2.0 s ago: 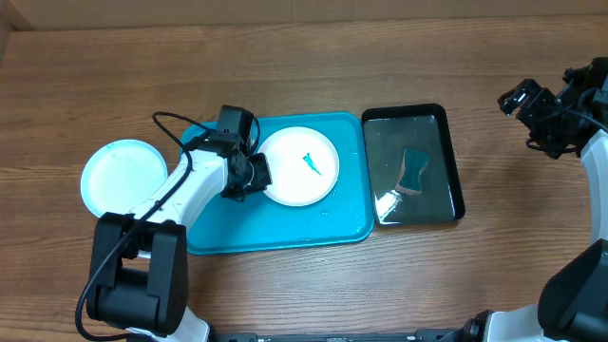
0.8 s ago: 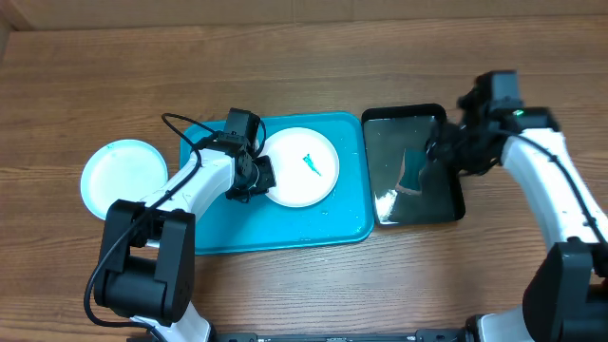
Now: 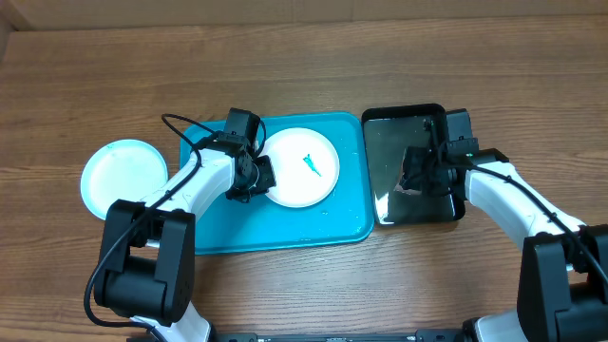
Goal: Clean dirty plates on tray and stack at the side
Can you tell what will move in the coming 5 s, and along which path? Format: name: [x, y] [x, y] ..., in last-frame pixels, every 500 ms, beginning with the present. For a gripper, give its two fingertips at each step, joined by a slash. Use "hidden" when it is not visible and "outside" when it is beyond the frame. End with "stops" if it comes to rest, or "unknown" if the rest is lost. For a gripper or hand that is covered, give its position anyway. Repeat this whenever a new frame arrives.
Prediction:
white plate with teal smear: [299, 167] [299, 167] [300, 170] [302, 174] [301, 175] [301, 176] [299, 176] [297, 177] [297, 177] [298, 179] [300, 182]
robot's right gripper: [406, 164]/[428, 168] [405, 167]/[420, 170] [409, 169]/[412, 170] [412, 166]/[412, 166] [414, 162]/[414, 162] [412, 168]/[412, 168] stops

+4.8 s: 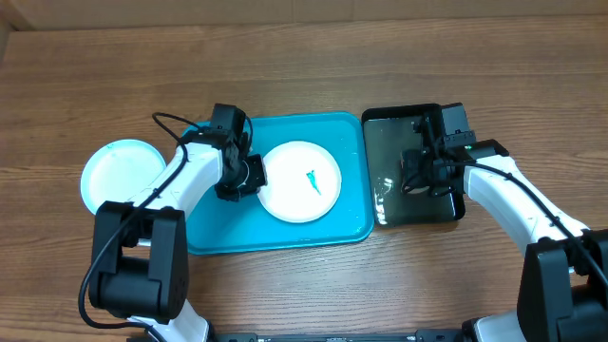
green sponge: [413, 171] [410, 174] [408, 176] [408, 161] [381, 143] [331, 158] [317, 160] [321, 164] [317, 169] [304, 161] [304, 153]
robot's right gripper: [413, 171]/[413, 171] [409, 172]/[409, 172] [408, 175]/[408, 175] [408, 159]/[408, 159] [378, 139]/[378, 139] [316, 159]/[316, 159] [321, 159]/[321, 159] [327, 167]/[327, 167] [321, 168]/[321, 168] [295, 178]/[295, 178] [310, 150]/[310, 150]

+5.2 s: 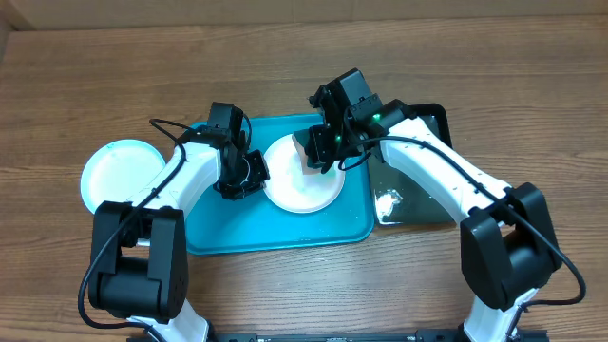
green sponge: [308, 151] [316, 151] [316, 158] [290, 178] [309, 165] [312, 170] [294, 176] [339, 156] [410, 158] [414, 162] [417, 165]
robot's right gripper: [309, 151]/[309, 151] [319, 154]/[319, 154] [316, 163]/[316, 163] [291, 181]/[291, 181] [312, 169]/[312, 169] [318, 172]/[318, 172] [286, 185]/[286, 185] [344, 144]/[344, 144] [411, 161]/[412, 161] [407, 161]/[425, 160] [430, 119]/[456, 123]

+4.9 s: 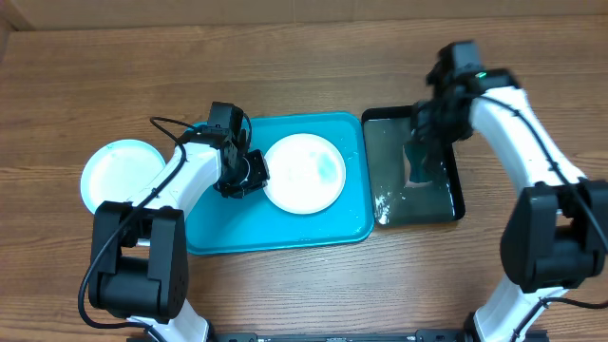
white plate with teal smear: [304, 174] [307, 173] [305, 178] [310, 174] [310, 159] [325, 135] [355, 125] [391, 123] [418, 111] [428, 108] [415, 113]
robot's left gripper: [258, 186]/[263, 184] [261, 187]/[266, 186] [262, 189]/[262, 189] [268, 185]/[268, 185] [266, 166]/[266, 166] [275, 141]/[275, 140] [317, 122]/[317, 122] [343, 121]/[343, 121] [390, 108]/[390, 108] [407, 99]/[407, 99] [406, 99]/[406, 99]
robot's right gripper: [414, 132]/[439, 133] [483, 116]/[525, 135] stops

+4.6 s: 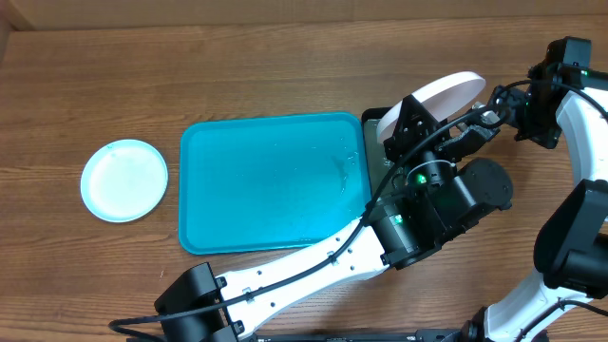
white plate with teal smear: [430, 107] [411, 114] [392, 122] [299, 120] [147, 140] [109, 167] [121, 175] [124, 180] stops
robot's left gripper: [407, 99]/[407, 99] [406, 100]/[406, 100] [354, 121]/[354, 121] [258, 126]/[259, 126] [106, 171]/[106, 171] [78, 201]/[78, 201] [84, 211]/[91, 199] [113, 190]/[139, 162] [160, 170]/[197, 147] [175, 167]/[213, 147] [175, 167]/[213, 147]

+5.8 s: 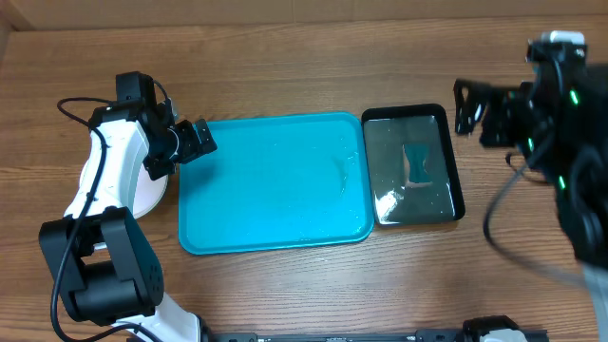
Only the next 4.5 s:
robot's left gripper: [175, 167]/[213, 147] [175, 167]/[213, 147] [175, 167]/[213, 147] [175, 167]/[213, 147] [175, 167]/[213, 147] [175, 167]/[213, 147] [175, 167]/[213, 147] [175, 167]/[213, 147] [211, 140]/[257, 131] [194, 139]/[248, 135]
robot's right gripper: [459, 86]/[520, 89] [527, 171]/[606, 156] [485, 205]/[554, 183] [444, 194]/[498, 177] [436, 196]/[484, 190] stops

